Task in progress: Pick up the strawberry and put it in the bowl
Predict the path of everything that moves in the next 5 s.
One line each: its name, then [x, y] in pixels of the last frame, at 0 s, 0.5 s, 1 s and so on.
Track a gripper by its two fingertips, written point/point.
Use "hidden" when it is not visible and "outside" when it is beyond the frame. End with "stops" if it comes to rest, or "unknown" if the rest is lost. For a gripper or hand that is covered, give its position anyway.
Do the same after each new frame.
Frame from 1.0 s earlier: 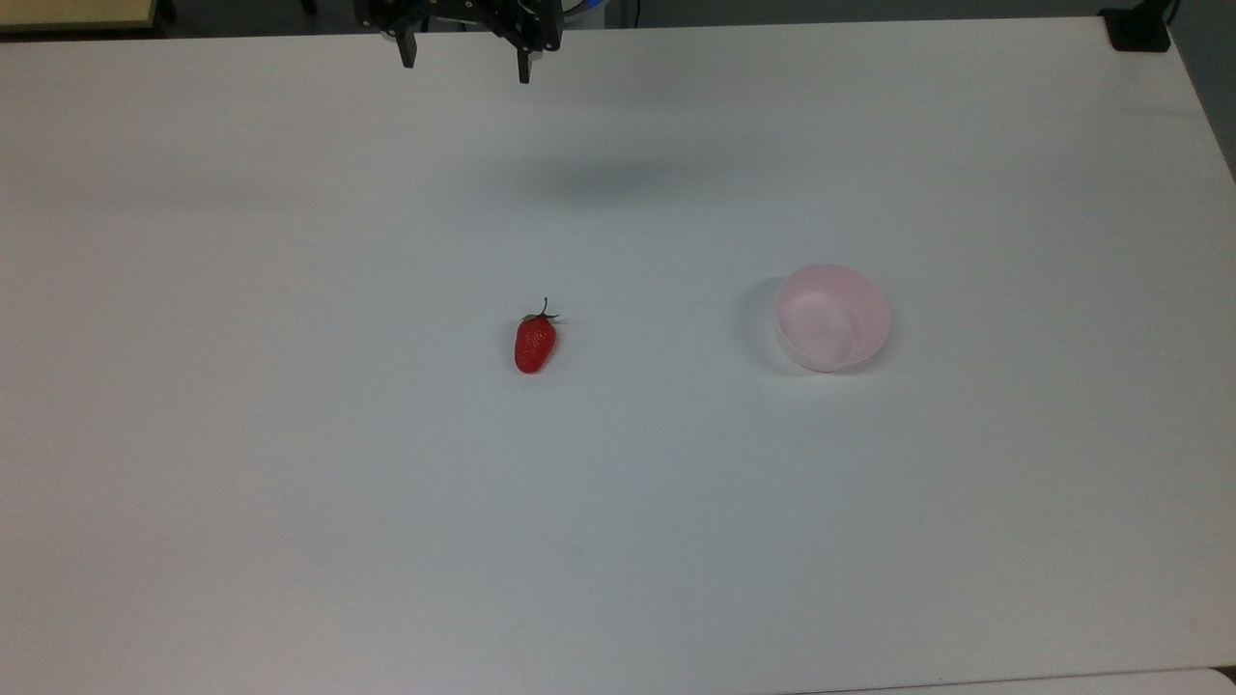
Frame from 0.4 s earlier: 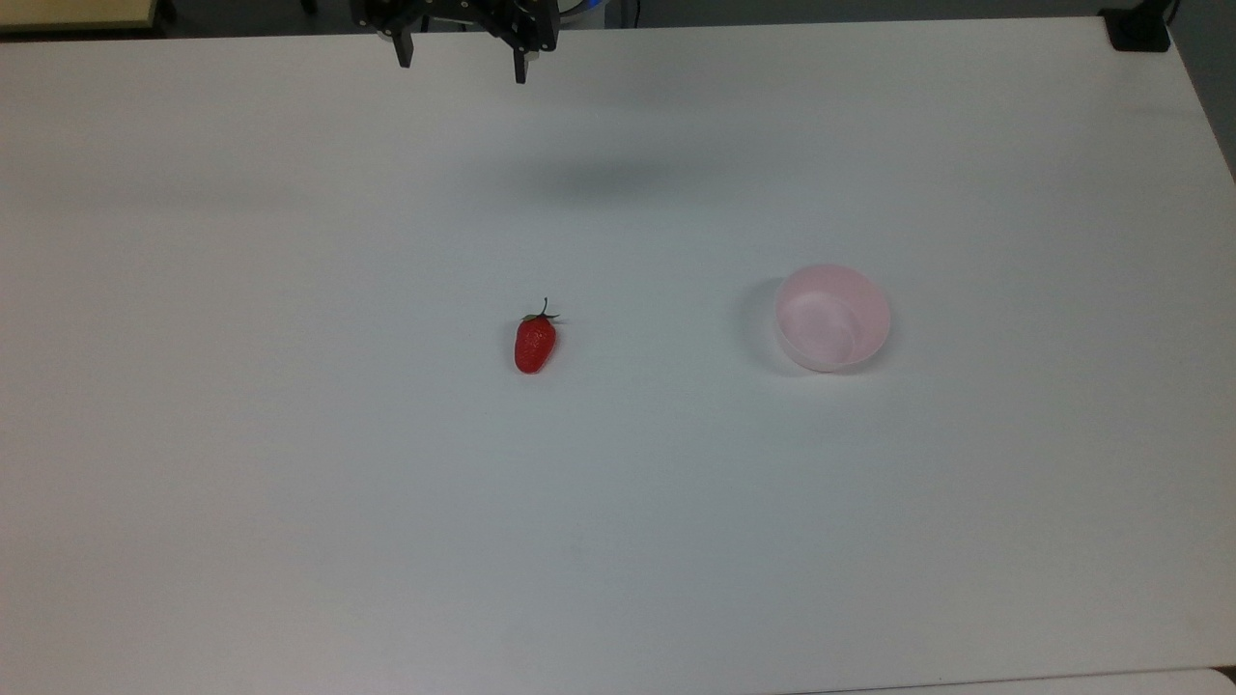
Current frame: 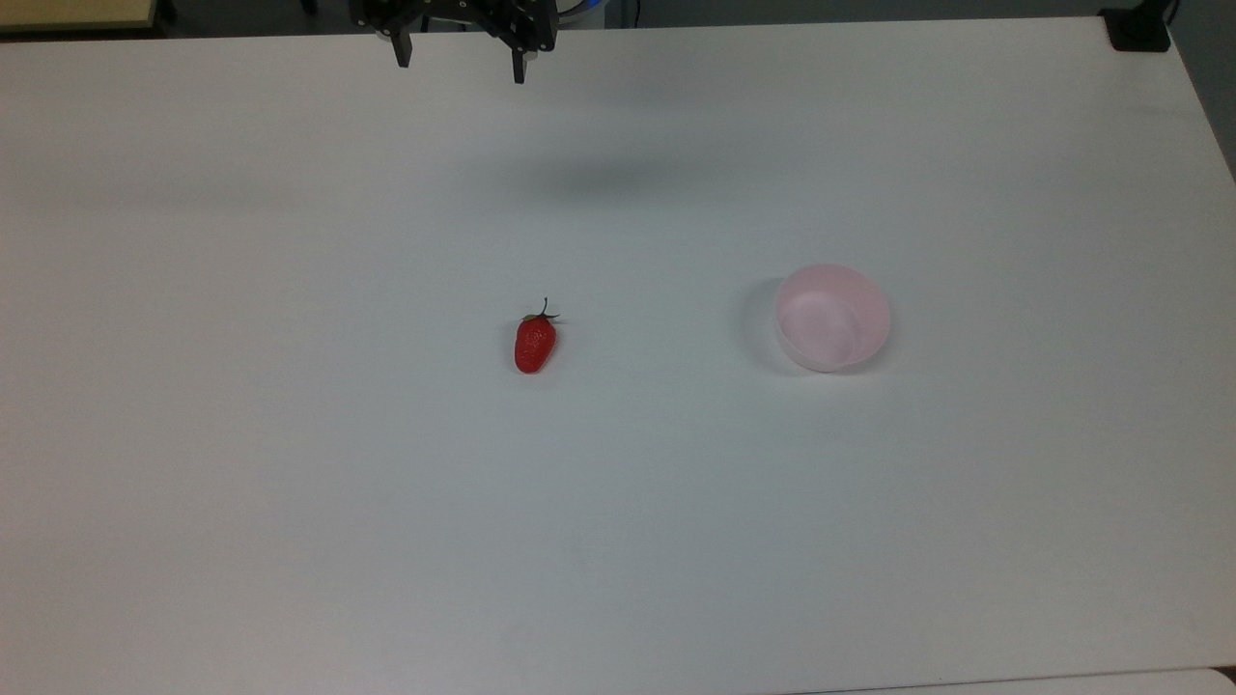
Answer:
red strawberry: [535, 342] [535, 342] [535, 342] [535, 342] [535, 342] [536, 342] [540, 345] [642, 318] [780, 282] [827, 299] [844, 319]
gripper: [411, 58]/[516, 72] [411, 65]/[515, 80] [392, 138]/[491, 155] [418, 229]/[510, 243] [477, 294]/[553, 310] [495, 320]/[562, 341] [519, 338]/[556, 349] [599, 328]/[639, 335] [773, 276]/[815, 277] [814, 308]/[854, 308] [808, 302]/[886, 301]

